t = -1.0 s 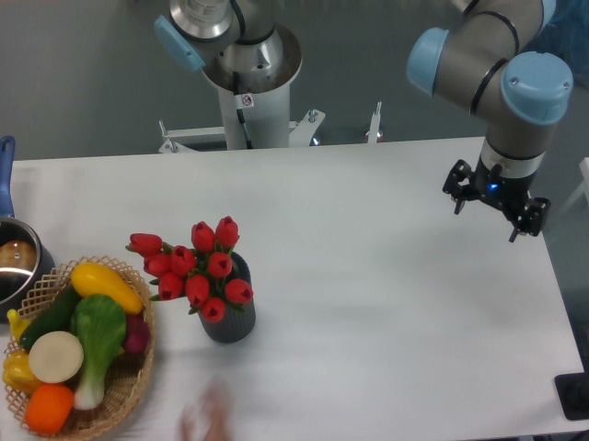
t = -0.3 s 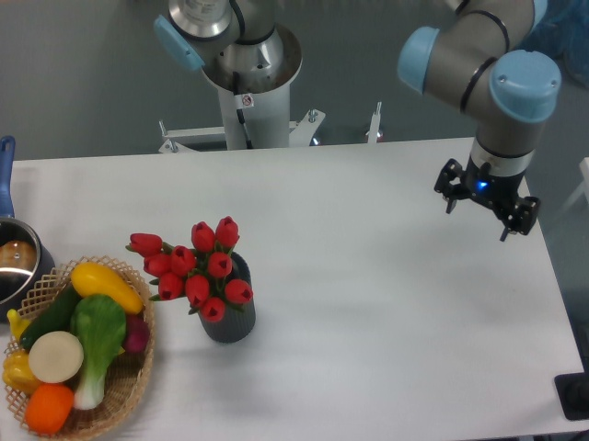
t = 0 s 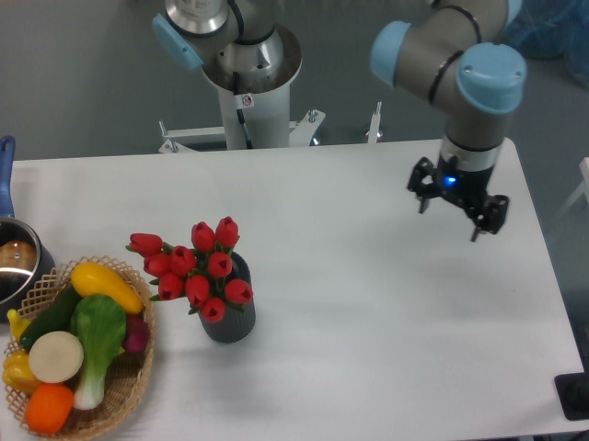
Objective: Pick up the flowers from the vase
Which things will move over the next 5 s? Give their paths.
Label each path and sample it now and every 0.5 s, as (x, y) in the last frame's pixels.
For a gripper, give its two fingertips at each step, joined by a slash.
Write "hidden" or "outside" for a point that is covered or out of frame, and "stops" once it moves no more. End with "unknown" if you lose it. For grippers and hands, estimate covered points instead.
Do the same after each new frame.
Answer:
red tulip bouquet: (199, 272) (199, 272) (199, 272) (199, 272) (199, 272) (197, 272) (193, 270) (188, 269) (184, 271) (189, 265) (202, 249)
dark ribbed cylindrical vase: (224, 297) (224, 297) (224, 297) (224, 297) (224, 297) (223, 297) (223, 297) (222, 297) (216, 291) stops
gripper: (474, 236)/(426, 211) (403, 228)/(361, 201) (345, 247)/(305, 215) (299, 257)/(259, 222) (283, 265)/(240, 228) (262, 278)/(221, 238) (240, 278)/(201, 236) (219, 271)/(204, 255) (207, 264)/(206, 263) (210, 260)/(209, 260) (221, 246)/(219, 245)

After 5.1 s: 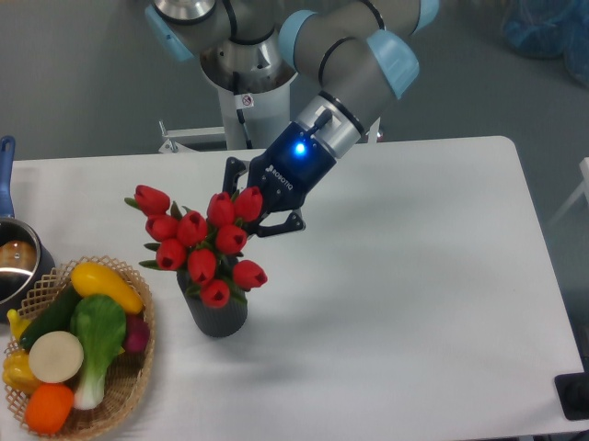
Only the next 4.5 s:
red tulip bouquet: (203, 247) (216, 234) (238, 221) (271, 210) (303, 200) (348, 196) (438, 220) (492, 226) (509, 244) (501, 263)
gripper: (222, 243)/(221, 242) (231, 236)/(230, 234) (246, 223)/(245, 222) (251, 215)/(249, 214) (262, 206)/(261, 204) (359, 206)/(357, 205) (441, 227)/(438, 226) (500, 231)/(498, 230) (535, 231)/(527, 230) (514, 237)/(506, 236)

